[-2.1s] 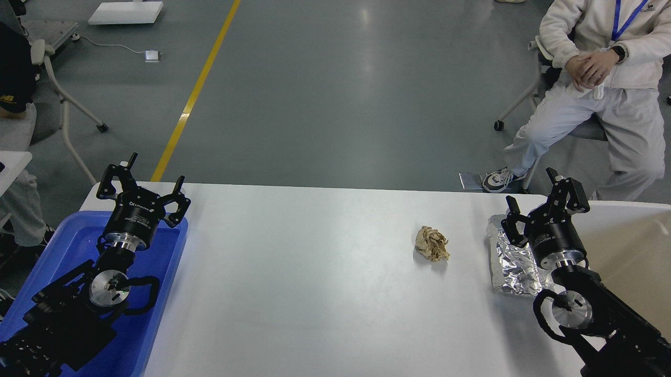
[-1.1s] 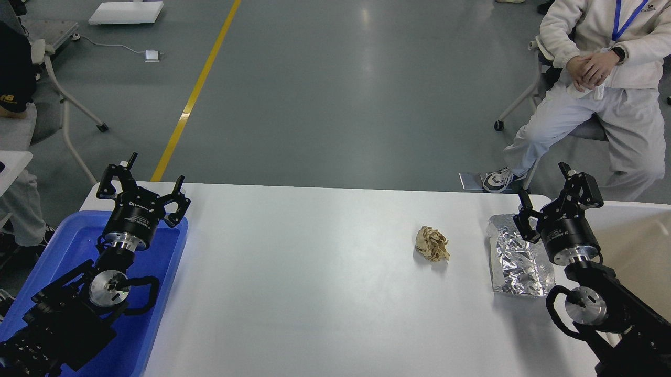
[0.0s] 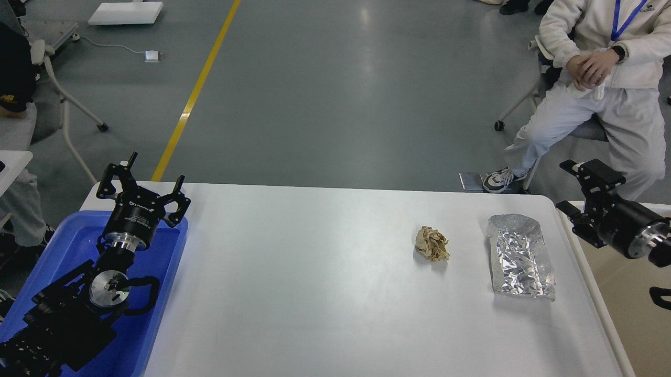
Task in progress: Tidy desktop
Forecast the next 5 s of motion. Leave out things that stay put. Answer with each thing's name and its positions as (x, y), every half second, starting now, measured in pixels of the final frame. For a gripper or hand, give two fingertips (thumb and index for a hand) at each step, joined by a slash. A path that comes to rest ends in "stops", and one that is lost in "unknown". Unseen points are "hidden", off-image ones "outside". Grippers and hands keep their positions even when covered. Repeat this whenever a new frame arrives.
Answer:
silver foil bag: (520, 257) (520, 257) (520, 257) (520, 257) (520, 257) (519, 258) (518, 258) (521, 254) (529, 239) (566, 202) (606, 163)
hand on the left: (586, 62)/(588, 82) (586, 62)/(588, 82) (586, 62)/(588, 82) (586, 62)/(588, 82) (586, 62)/(588, 82) (586, 62)/(588, 82) (586, 62)/(588, 82) (586, 62)/(588, 82) (586, 62)/(588, 82) (586, 63)/(588, 83) (598, 60)/(601, 75)
hand on the right: (585, 57)/(579, 73) (585, 57)/(579, 73) (585, 57)/(579, 73) (585, 57)/(579, 73) (585, 57)/(579, 73) (585, 57)/(579, 73) (585, 57)/(579, 73) (585, 57)/(579, 73) (585, 57)/(579, 73) (586, 58)/(579, 74) (600, 55)/(595, 68)
robot's right gripper: (571, 156)/(565, 193) (550, 182)/(568, 210) (544, 222)/(577, 237) (539, 253)/(574, 265) (531, 265)/(567, 276) (535, 269)/(567, 278) (542, 275)/(542, 275) (545, 275)/(545, 275) (557, 257)/(557, 257) (601, 219)/(601, 219) (643, 179)/(643, 179)

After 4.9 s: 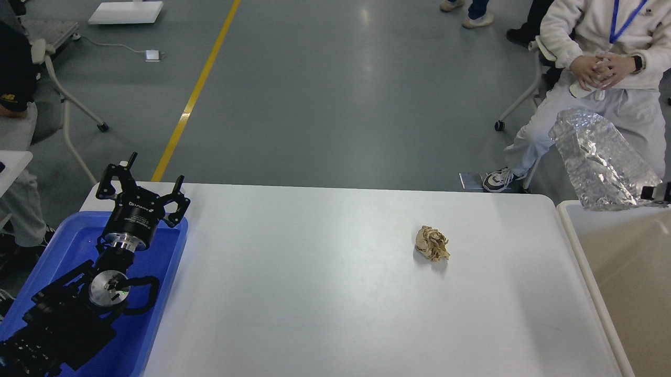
silver foil bag: (603, 161) (623, 171) (655, 211) (668, 248) (669, 271) (669, 273) (666, 276) (642, 361) hidden hidden hidden
hand on the right: (601, 55)/(596, 68) (598, 54)/(590, 66) (601, 61)/(595, 72) (614, 62)/(608, 77) (616, 64)/(609, 77) (610, 60)/(600, 73) (605, 58)/(596, 70) (608, 60)/(600, 72) (617, 61)/(609, 74) (609, 60)/(600, 73) (608, 60)/(599, 72)
robot's right gripper: (639, 181)/(639, 181) outside outside outside outside outside outside outside outside outside outside

